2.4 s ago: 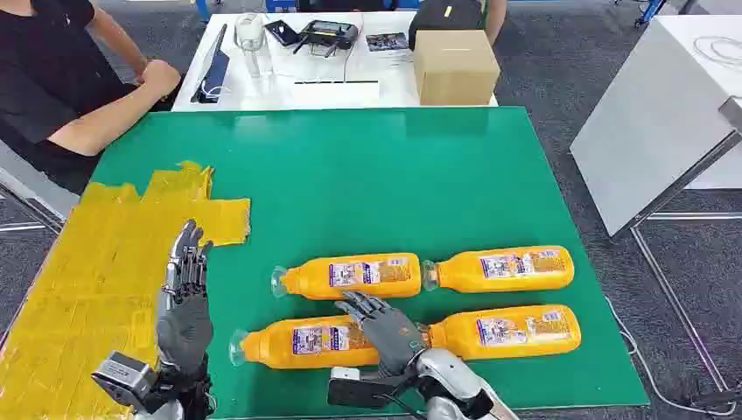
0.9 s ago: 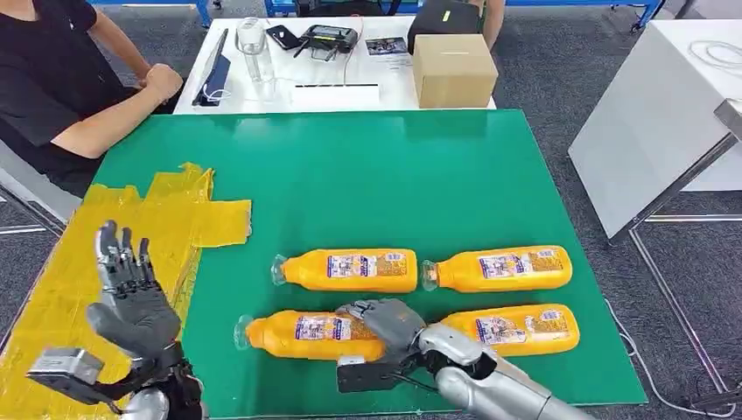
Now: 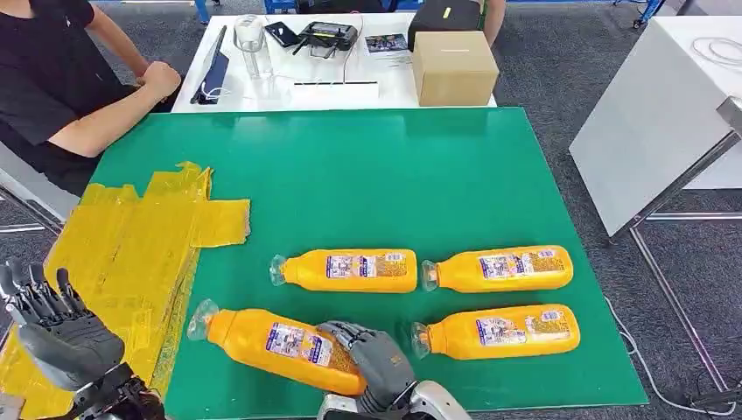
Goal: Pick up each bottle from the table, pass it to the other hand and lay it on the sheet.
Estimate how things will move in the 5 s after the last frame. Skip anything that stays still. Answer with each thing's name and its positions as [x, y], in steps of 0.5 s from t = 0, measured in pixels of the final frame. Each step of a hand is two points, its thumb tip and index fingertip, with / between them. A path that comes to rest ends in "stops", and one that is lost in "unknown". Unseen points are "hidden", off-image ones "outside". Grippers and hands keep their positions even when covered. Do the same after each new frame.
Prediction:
orange detergent bottle: [285, 349] [293, 301] [301, 276] [287, 276] [253, 296] [230, 314] [220, 321] [220, 320] [219, 316] [221, 294] [205, 274]
left robot hand: [26, 333]/[63, 269] [124, 308]/[131, 259] [197, 325]/[207, 268] [226, 352]/[249, 284] [233, 351]/[248, 291] [242, 344]/[252, 287] [246, 337]/[256, 290] [244, 334]/[258, 295] [245, 331]/[252, 292] [250, 313]/[219, 269] [230, 295]/[200, 236]
right robot hand: [339, 398]/[317, 327] [328, 365]/[336, 287] [326, 345]/[346, 264] [316, 344]/[333, 265] [293, 358]/[298, 281] [274, 372]/[274, 296] [265, 378]/[262, 302] [262, 377]/[259, 302] [266, 371]/[265, 294] [287, 343]/[299, 258] [326, 305]/[335, 227]

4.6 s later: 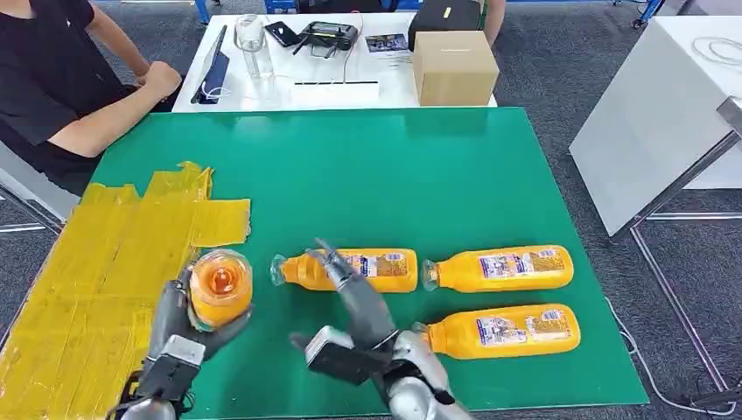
orange detergent bottle: [221, 290] [201, 270] [195, 276] [154, 307] [147, 306] [154, 292] [154, 299] [141, 299] [85, 299] [29, 298] [51, 218]
left robot hand: [252, 310]/[212, 265] [225, 291]/[197, 229] [217, 304]/[215, 237] [181, 326]/[187, 271] [174, 330]/[178, 266] [176, 330]/[170, 268] [174, 323]/[175, 263] [137, 267]/[155, 218] [128, 254]/[153, 205] [119, 241]/[151, 193] [109, 235]/[152, 193]
right robot hand: [291, 338]/[306, 251] [335, 297]/[342, 222] [349, 285]/[343, 217] [326, 283]/[336, 204] [319, 287]/[330, 203] [321, 286]/[327, 202] [326, 279]/[327, 204] [339, 268]/[339, 213] [356, 288]/[344, 231] [372, 307]/[348, 249] [366, 306]/[344, 252]
human hand on the left: [146, 71]/[160, 66] [146, 71]/[160, 66] [146, 71]/[160, 66] [146, 71]/[160, 66] [146, 73]/[160, 68] [147, 73]/[161, 68] [147, 71]/[161, 69] [133, 82]/[143, 93] [78, 177]/[78, 191] [23, 271]/[14, 290] outside
human hand on the right: [134, 82]/[151, 89] [134, 82]/[151, 89] [134, 82]/[151, 89] [134, 82]/[151, 89] [134, 84]/[151, 91] [136, 85]/[152, 92] [137, 85]/[154, 93] [137, 87]/[156, 100] stops

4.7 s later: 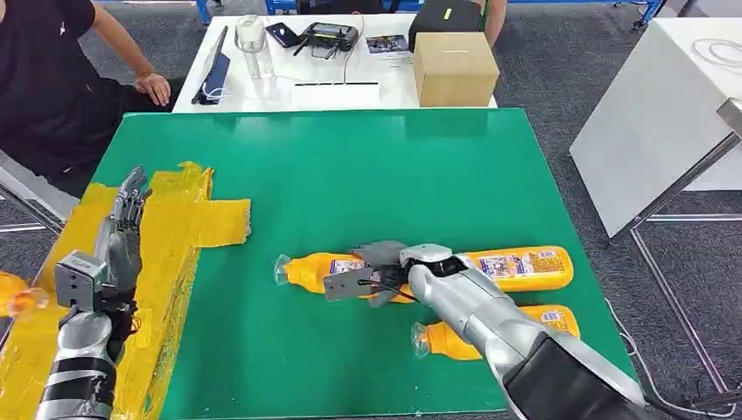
orange detergent bottle: [12, 296] [77, 166] [145, 66] [207, 79] stops
orange detergent bottle: [349, 277] [339, 277] [330, 265] [324, 217] [303, 222] [245, 249] [226, 265] [216, 273] [212, 278] [214, 282] [218, 284]
left robot hand: [117, 238]/[151, 191] [104, 233]/[153, 193] [83, 234]/[148, 199] [54, 253]/[133, 216] [120, 262]/[176, 221] [202, 285]/[214, 233] [223, 301]/[234, 228] [227, 311]/[245, 240] [235, 299]/[248, 249] [238, 296]/[250, 253] [244, 296]/[253, 254]
right robot hand: [372, 305]/[349, 252] [361, 306]/[340, 252] [348, 299]/[336, 242] [330, 271]/[349, 204] [312, 278]/[330, 207] [272, 305]/[275, 232] [262, 310]/[257, 244] [250, 317]/[244, 251] [243, 321]/[240, 256] [245, 324]/[247, 259] [249, 327]/[252, 256]
human hand on the left: outside outside [160, 92]/[182, 110] [189, 89]/[208, 105] [147, 56]/[162, 63] [148, 65]/[163, 62] stops

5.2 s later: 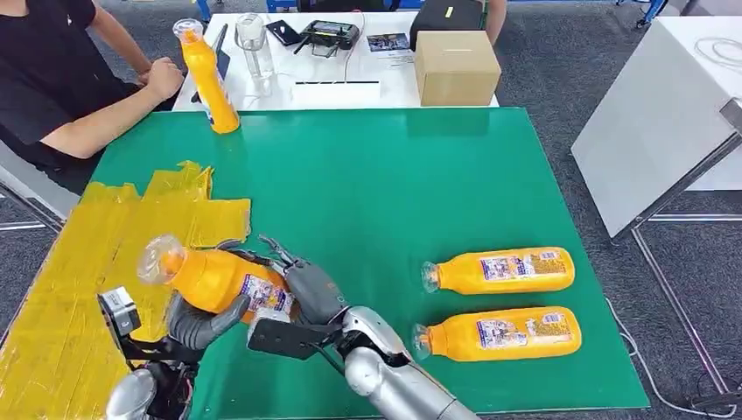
orange detergent bottle: [219, 284] [217, 287] [199, 263] [177, 268] [177, 314] [179, 296] [184, 282] [183, 290] [182, 294] [182, 294] [110, 294]
left robot hand: [247, 296]/[254, 254] [232, 287]/[234, 249] [212, 278]/[200, 223] [201, 287]/[188, 224] [220, 328]/[224, 280] [218, 313]/[224, 263] [228, 307]/[213, 252] [214, 309]/[203, 253] [165, 305]/[177, 249] [96, 310]/[144, 252] [69, 314]/[132, 253]
right robot hand: [252, 328]/[253, 253] [278, 307]/[290, 220] [295, 306]/[304, 220] [306, 303]/[316, 218] [310, 297]/[321, 211] [307, 295]/[318, 209] [307, 297]/[315, 210] [312, 300]/[320, 215] [337, 331]/[343, 245] [417, 384]/[406, 299] [502, 403]/[486, 318]
human hand on the left: [150, 70]/[165, 64] [148, 70]/[163, 64] [148, 70]/[163, 64] [148, 70]/[163, 64] [148, 70]/[163, 64] [154, 78]/[169, 72] [158, 79]/[173, 73] [154, 76]/[169, 70] [146, 133]/[153, 140] [143, 231]/[136, 263] outside

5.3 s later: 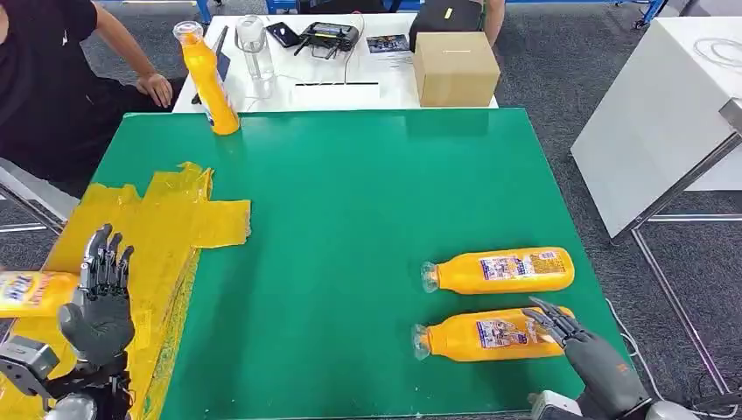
orange detergent bottle: [208, 79] [208, 79] [208, 79] [208, 79] [201, 89] [195, 97] [197, 91] [201, 85] stops
orange detergent bottle: [37, 294] [92, 187] [147, 81] [173, 83] [169, 92] [163, 99] [164, 94] [168, 87] stops
orange detergent bottle: [502, 333] [502, 334] [502, 334] [502, 338] [484, 324] [460, 312] [417, 297] [386, 222] [352, 205] [270, 213] [220, 243]
left robot hand: [66, 307]/[131, 246] [72, 297]/[137, 239] [78, 287]/[144, 232] [82, 279]/[149, 228] [87, 271]/[156, 221] [90, 264]/[162, 214] [97, 261]/[170, 214] [151, 261]/[202, 217] [209, 271]/[241, 230] [250, 269]/[262, 225] [251, 269]/[257, 217]
right robot hand: [531, 398]/[523, 311] [530, 381]/[525, 305] [530, 363]/[526, 298] [520, 363]/[518, 304] [497, 353]/[496, 297] [473, 346]/[470, 292] [443, 338]/[433, 280] [394, 274]/[413, 213] [361, 260]/[381, 199] [297, 269]/[309, 207] [258, 298]/[265, 233]
human hand on the left: outside outside [158, 104]/[177, 122] [169, 106]/[188, 127] [154, 94]/[172, 107] [141, 84]/[158, 88] [142, 79]/[158, 83] [145, 74]/[161, 78] stops

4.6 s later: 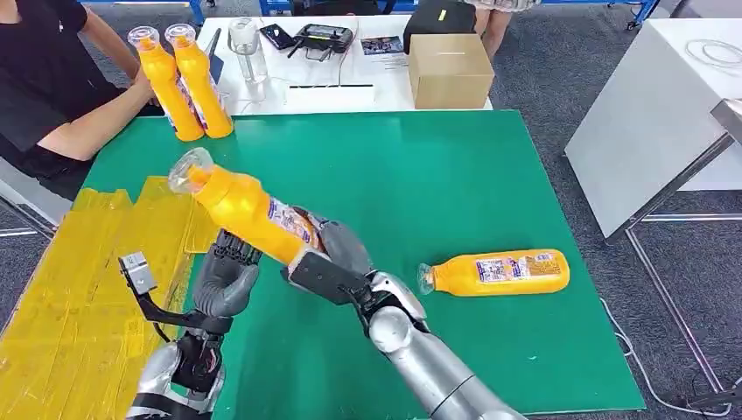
orange detergent bottle: [254, 216] [211, 249] [210, 256] [209, 261] [211, 260] [210, 259] [195, 253] [198, 255] [161, 305] [168, 289] [171, 283]
left robot hand: [255, 268]/[264, 223] [250, 269]/[255, 216] [249, 274]/[255, 224] [248, 277]/[257, 239] [251, 277]/[256, 243] [251, 275]/[250, 245] [240, 268]/[227, 241] [197, 284]/[191, 232] [185, 324]/[189, 278] [185, 324]/[185, 263] [194, 317]/[185, 259]
right robot hand: [284, 273]/[294, 209] [252, 304]/[257, 239] [249, 309]/[254, 245] [247, 313]/[252, 249] [248, 315]/[252, 248] [255, 312]/[261, 241] [291, 285]/[307, 210] [321, 262]/[320, 202] [327, 249]/[320, 190] stops

